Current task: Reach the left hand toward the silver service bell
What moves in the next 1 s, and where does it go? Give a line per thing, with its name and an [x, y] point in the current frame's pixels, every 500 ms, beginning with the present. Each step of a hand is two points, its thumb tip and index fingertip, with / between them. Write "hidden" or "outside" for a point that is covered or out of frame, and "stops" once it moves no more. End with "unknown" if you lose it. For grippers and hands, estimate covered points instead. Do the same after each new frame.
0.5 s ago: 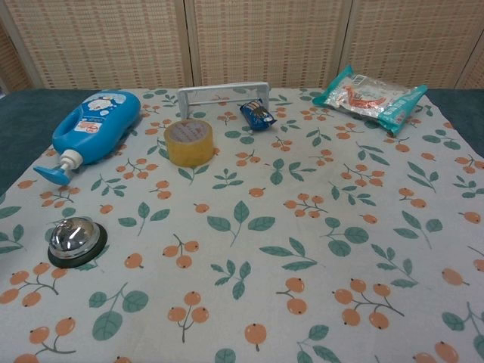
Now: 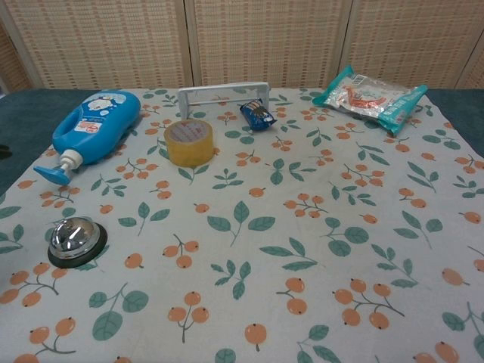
left robot hand: [0, 193]/[12, 154] [35, 240]/[107, 202] [51, 255]/[117, 219]

